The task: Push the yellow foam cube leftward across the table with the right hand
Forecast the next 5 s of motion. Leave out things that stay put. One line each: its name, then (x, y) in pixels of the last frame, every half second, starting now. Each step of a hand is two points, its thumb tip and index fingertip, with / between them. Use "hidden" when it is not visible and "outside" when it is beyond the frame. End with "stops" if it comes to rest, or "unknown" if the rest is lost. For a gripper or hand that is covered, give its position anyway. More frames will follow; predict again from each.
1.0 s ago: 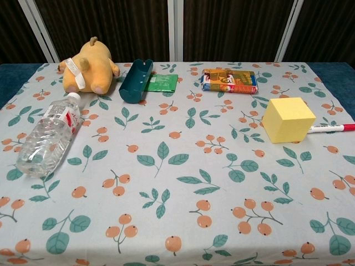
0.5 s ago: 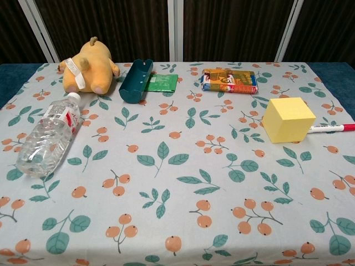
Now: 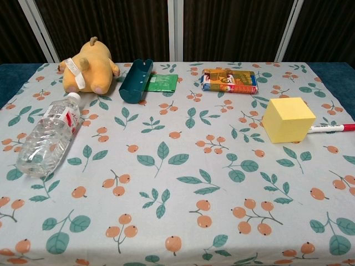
yellow foam cube: (288, 120) (288, 120) (288, 120) (288, 120) (283, 119) (257, 126) (232, 136) (220, 141) (186, 145) (152, 152) (111, 152)
white marker with red cap: (331, 129) (331, 129) (330, 128) (329, 126) (325, 121) (298, 117) (273, 122) (266, 131) (232, 135) (203, 143) (163, 144)
right robot hand: outside (331, 123)/(321, 106) (329, 133)/(322, 120) (328, 131)/(323, 122) (326, 125)/(321, 117) (300, 122)/(294, 114) (277, 126)/(270, 119) (272, 134)/(264, 127) (241, 137)/(234, 130) (210, 146)/(202, 138) (169, 147)/(162, 139)

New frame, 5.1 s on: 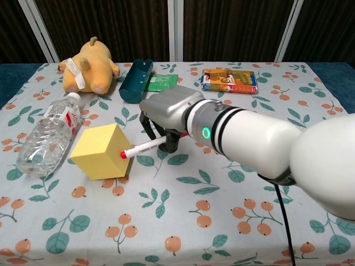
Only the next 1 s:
white marker with red cap: (154, 144) (170, 133) (222, 145)
right robot hand: (160, 146)/(153, 139) (175, 137)/(169, 129) (233, 144)/(215, 125)

